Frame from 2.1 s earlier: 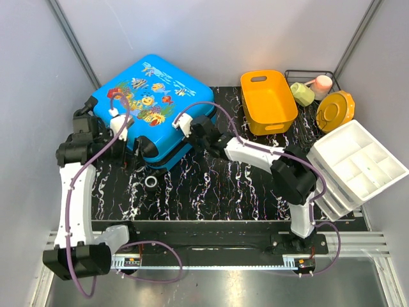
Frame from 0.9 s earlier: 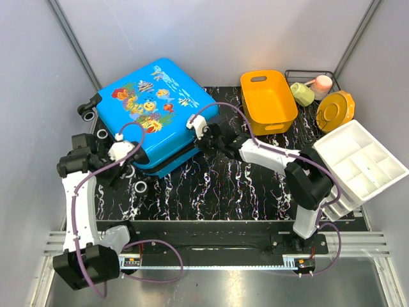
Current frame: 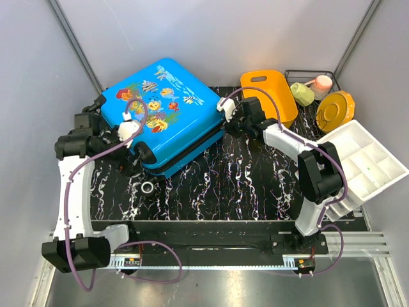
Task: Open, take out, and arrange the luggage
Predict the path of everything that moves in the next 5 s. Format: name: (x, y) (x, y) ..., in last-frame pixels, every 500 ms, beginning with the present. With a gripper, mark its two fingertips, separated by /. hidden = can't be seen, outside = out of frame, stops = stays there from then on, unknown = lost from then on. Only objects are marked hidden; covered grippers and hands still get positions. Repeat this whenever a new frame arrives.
blue fish-print suitcase: (161, 118) (161, 118) (161, 118) (161, 125) (160, 129) (160, 127) (159, 130) (154, 140) (157, 139) (160, 139) (166, 138)
robot's left gripper: (128, 154)/(142, 170) (130, 161)/(146, 173) (135, 163)/(143, 170) (116, 171)/(122, 180) (114, 169)/(119, 178) (99, 144)/(116, 157) (93, 128)/(113, 122) (106, 122)/(121, 116) (111, 116)/(123, 112) (116, 110)/(129, 108) (138, 88)/(152, 91)
robot's right gripper: (226, 130)/(226, 130) (226, 130)/(226, 130) (225, 130)/(225, 130) (226, 150)/(226, 150) (228, 132)/(228, 132) (221, 119)/(221, 119) (223, 131)/(223, 131) (214, 173)/(214, 173) (221, 137)/(221, 137) (221, 128)/(221, 128) (226, 148)/(226, 148)

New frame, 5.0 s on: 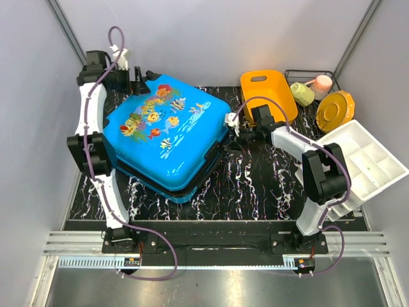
blue fish-print suitcase: (167, 138) (148, 138) (148, 138) (148, 138) (149, 133) (153, 124) (154, 123) (161, 132) (185, 139) stops
robot's left gripper: (134, 89)/(149, 90) (84, 150)/(99, 139) (102, 177)/(108, 168) (109, 178)/(113, 170) (110, 170)/(110, 169) (112, 153)/(112, 153) (114, 154)/(114, 154) (119, 165)/(121, 165) (126, 161)/(144, 161) (112, 88)/(129, 89) (130, 97)/(140, 98)
robot's right gripper: (224, 149)/(224, 149) (199, 161)/(199, 161) (209, 151)/(209, 151) (211, 149)/(211, 149) (221, 131)/(221, 131) (214, 118)/(214, 118) (207, 109)/(208, 106) (212, 102)/(223, 91) (225, 110)/(241, 105) (241, 150)/(255, 146) (238, 167)/(246, 168)

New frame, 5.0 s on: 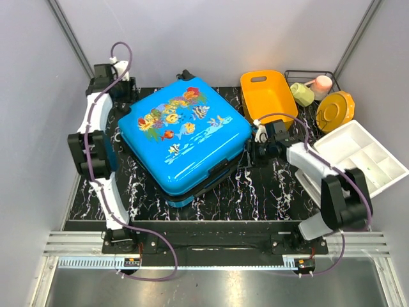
blue fish-print suitcase: (185, 140) (167, 130) (161, 126) (161, 126) (161, 126) (161, 122) (157, 116) (153, 103) (148, 93) stops
black folded garment: hidden hidden hidden hidden hidden (172, 130) (174, 123) (174, 111) stops
white folded garment: hidden hidden hidden hidden hidden (160, 142) (163, 135) (166, 123) stops
robot's left gripper: (129, 98)/(138, 99) (101, 138)/(107, 137) (81, 122)/(98, 120) (96, 178)/(109, 175) (96, 168)/(111, 163) (83, 136)/(99, 130) (81, 92)/(97, 88) (76, 124)/(94, 122) (149, 155)/(159, 169) (159, 153)/(168, 167) (158, 148)/(165, 163)
robot's right gripper: (237, 167)/(246, 167) (221, 132)/(228, 133) (217, 114)/(230, 110) (221, 133)/(232, 124) (213, 175)/(218, 160) (206, 181)/(209, 162) (183, 154)/(188, 136) (170, 89)/(181, 72) (164, 65)/(178, 48) (174, 65)/(188, 48) (174, 66)/(188, 49)

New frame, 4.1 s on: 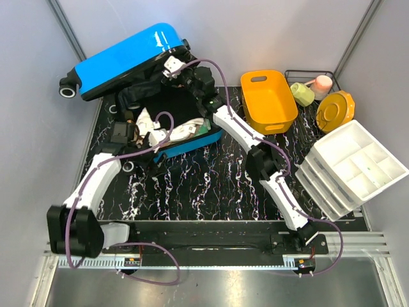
blue fish-print suitcase: (147, 92) (148, 92) (150, 92) (151, 93) (154, 102) (151, 104) (146, 100) (144, 95) stops
black folded garment: (175, 108) (176, 108) (176, 109) (176, 112) (173, 127) (172, 130) (172, 130) (171, 131) (171, 133) stops
white folded garment: (167, 120) (168, 120) (168, 121) (168, 124) (161, 139) (160, 143) (160, 143) (159, 144) stops
robot's left gripper: (157, 156)/(166, 170) (159, 155)/(165, 166) (160, 140)/(167, 154) (163, 156)/(163, 156) (152, 176)/(152, 177) (136, 147)/(145, 168) (120, 83)/(140, 92) (101, 52)/(123, 57) (106, 59)/(127, 63) (117, 82)/(137, 89) (131, 112)/(147, 123)
robot's right gripper: (168, 69)/(182, 52) (174, 65)/(188, 48) (174, 67)/(188, 50) (175, 66)/(189, 49) (186, 73)/(200, 57) (184, 78)/(197, 61) (193, 110)/(202, 90) (196, 168)/(196, 151) (194, 172)/(194, 171) (190, 173)/(192, 156) (249, 120)/(260, 104)

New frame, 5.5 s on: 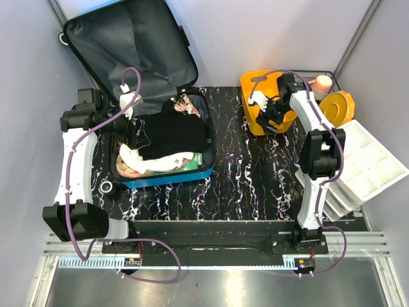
orange plastic bin: (268, 102) (260, 115) (250, 133) stops
black folded garment: (171, 135) (171, 135) (171, 135) (171, 135) (172, 135) (171, 135) (165, 135) (159, 135) (164, 133) (170, 131) (176, 130)
robot's left gripper: (137, 130)/(150, 142) (140, 132)/(152, 140) (138, 145)/(152, 142) (142, 143)/(154, 139) (144, 145)/(158, 141) (152, 139)/(152, 139) (131, 139)/(132, 139) (132, 142)/(134, 141) (134, 143)/(135, 142) (138, 141)/(140, 141) (152, 134)/(153, 135)
robot's right gripper: (265, 134)/(269, 119) (248, 138)/(248, 138) (235, 170)/(238, 160) (228, 152)/(234, 138) (225, 138)/(233, 125) (219, 131)/(228, 119) (204, 125)/(213, 119) (185, 134)/(192, 131) (184, 137)/(190, 136) (183, 136)/(186, 135) (192, 126)/(192, 126)

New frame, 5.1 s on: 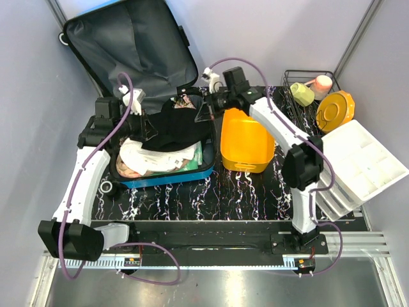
black folded garment: (177, 129) (221, 123) (236, 130) (248, 136) stops
white folded garment: (158, 146) (158, 146) (158, 146) (158, 146) (158, 146) (158, 146) (158, 146) (159, 142) (157, 137) stops
robot's left gripper: (155, 131)/(156, 131) (205, 131)/(206, 132) (252, 143)/(253, 144) (251, 147)/(262, 152) (205, 99)/(220, 109) (159, 136)/(168, 154) (161, 146)/(163, 166) (159, 149)/(159, 149) (155, 139)/(155, 141) stops
robot's right gripper: (197, 120)/(197, 120) (237, 105)/(237, 105) (256, 108)/(256, 108) (247, 117)/(253, 109) (241, 96)/(253, 85) (202, 128)/(212, 123) (204, 129)/(215, 124) (205, 127)/(215, 117) (190, 135)/(191, 113) (185, 144)/(180, 122) (177, 143)/(173, 129)

